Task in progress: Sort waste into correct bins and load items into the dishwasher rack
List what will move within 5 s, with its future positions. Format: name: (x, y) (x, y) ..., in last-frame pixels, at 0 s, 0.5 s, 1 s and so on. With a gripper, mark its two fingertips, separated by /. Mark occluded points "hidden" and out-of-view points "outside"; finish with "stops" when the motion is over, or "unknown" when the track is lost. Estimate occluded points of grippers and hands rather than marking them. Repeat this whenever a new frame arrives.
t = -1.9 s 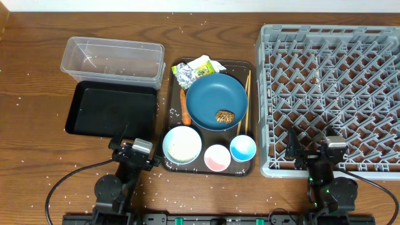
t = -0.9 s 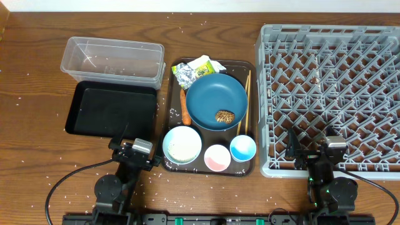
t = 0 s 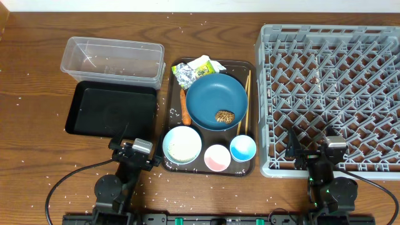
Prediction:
pink cup: (217, 157) (217, 157) (217, 157) (217, 157) (217, 157) (217, 157) (211, 156) (208, 107) (216, 114) (228, 117) (279, 105)
robot's left gripper: (129, 124)/(159, 134) (136, 120)/(167, 134) (133, 110)/(165, 120) (163, 121)/(189, 122) (191, 144)/(213, 152) (199, 150)/(213, 154) (200, 154)/(201, 154) (199, 107)/(200, 107) (217, 115)/(217, 115) (216, 112)/(219, 115) (210, 106)/(222, 111)
robot's right gripper: (292, 128)/(325, 127) (287, 131)/(319, 126) (286, 115)/(319, 114) (278, 108)/(307, 111) (297, 114)/(327, 125) (297, 115)/(327, 126) (297, 116)/(327, 128) (276, 107)/(293, 106) (237, 131)/(237, 107) (221, 130)/(223, 114) (286, 113)/(300, 111)

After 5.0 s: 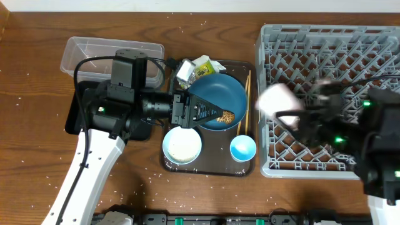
pink cup: (279, 105) (354, 137) (346, 151) (342, 155) stops
light blue cup: (242, 148) (242, 148) (242, 148) (242, 148) (242, 148) (241, 148) (234, 140) (234, 104) (238, 109) stops
robot's left gripper: (210, 106)/(222, 111) (210, 106)/(222, 111) (210, 105)/(222, 111) (207, 108)/(223, 112) (221, 135)/(244, 150) (230, 144)/(237, 148) (223, 128)/(224, 129) (228, 104)/(228, 104) (232, 108)/(232, 109) stops
robot's right gripper: (286, 113)/(300, 111) (351, 136)/(367, 147) (342, 146)/(359, 157) (336, 130)/(364, 150) (335, 109)/(364, 129) (333, 112)/(362, 131) (326, 111)/(356, 126) (266, 109)/(280, 98) (229, 130)/(235, 108) (233, 126)/(240, 106) (236, 129)/(245, 103)

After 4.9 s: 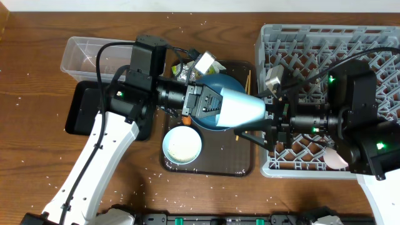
light blue cup: (241, 108) (241, 108) (253, 104) (358, 116) (394, 150) (388, 152) (380, 155) (375, 155) stops
robot's left gripper: (233, 106)/(233, 107) (233, 106)/(233, 106) (225, 99)/(232, 104) (213, 91)/(219, 91) (212, 93)/(219, 91) (212, 93)/(219, 91) (212, 93)/(219, 91) (213, 91)/(220, 92) (178, 101)/(206, 102) (177, 101)/(194, 101) (192, 100)/(195, 100)
robot's right gripper: (236, 128)/(245, 103) (238, 123)/(246, 100) (256, 116)/(265, 102) (351, 124)/(370, 133) (391, 143)/outside (384, 144)/(399, 158) (369, 142)/(393, 164) (360, 106)/(384, 127) (341, 106)/(368, 118) (338, 107)/(364, 121) (333, 106)/(357, 118)

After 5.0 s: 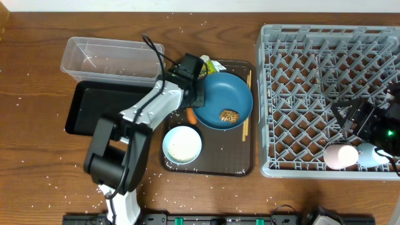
dark blue plate: (223, 101) (224, 101) (194, 102) (144, 111) (114, 98) (90, 88) (135, 78) (206, 82) (266, 83) (321, 73) (378, 57)
brown food scrap: (229, 116) (231, 116) (204, 116) (157, 123) hidden hidden (140, 117) hidden hidden hidden hidden
robot's left gripper: (192, 100)/(195, 100) (196, 101)/(197, 101) (181, 103)/(182, 103) (104, 118)/(105, 118) (72, 105)/(72, 105) (75, 86)/(76, 86) (101, 83)/(102, 83) (174, 78)/(175, 78) (193, 82)/(205, 85) (182, 82)/(218, 91) (178, 90)/(214, 99)
robot's right gripper: (333, 106)/(357, 118) (328, 105)/(351, 116) (327, 106)/(350, 118) (327, 106)/(350, 118) (326, 108)/(349, 120) (325, 109)/(349, 121) (309, 109)/(331, 112) (270, 97)/(288, 88) (266, 90)/(266, 90) (364, 83)/(364, 83) outside

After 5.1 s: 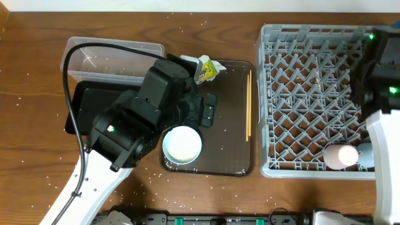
dark blue plate: (389, 53) (371, 65) (354, 76) (336, 88) stops
robot's left gripper: (178, 91)/(214, 100) (175, 97)/(211, 106) (175, 98)/(211, 107) (168, 99)/(204, 108) (165, 130)/(192, 137) (186, 154)/(202, 160) (195, 158)/(197, 158) (197, 155)/(197, 156) (194, 155)/(202, 159) (194, 155)/(195, 155) (154, 102)/(155, 102)
robot's right gripper: outside outside (321, 88)/(353, 75) (289, 87)/(325, 80) (273, 97)/(304, 99) (291, 94)/(323, 103) (292, 95)/(324, 104) stops

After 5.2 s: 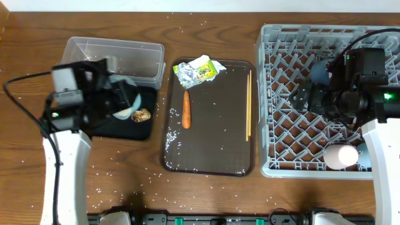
light blue bowl: (121, 97) (128, 89) (119, 97) (120, 101) (121, 101) (125, 101) (153, 87) (214, 71) (265, 76) (290, 81) (294, 92)
white rice: (123, 106) (126, 114) (115, 119) stops
robot's left gripper: (135, 89)/(136, 89) (133, 84)/(133, 84) (126, 97)/(126, 97) (127, 99)/(127, 99) (127, 99)/(127, 99) (127, 100)/(128, 100) (159, 91)/(159, 91) (223, 72)/(223, 72) (282, 75)/(282, 75) (303, 82)/(303, 82) (295, 77)/(301, 78)
robot's right gripper: (292, 98)/(324, 108) (291, 102)/(324, 112) (291, 103)/(324, 112) (291, 103)/(324, 113) (291, 103)/(324, 112) (292, 102)/(324, 112) (292, 100)/(324, 110) (312, 100)/(343, 115) (327, 105)/(357, 124) stops

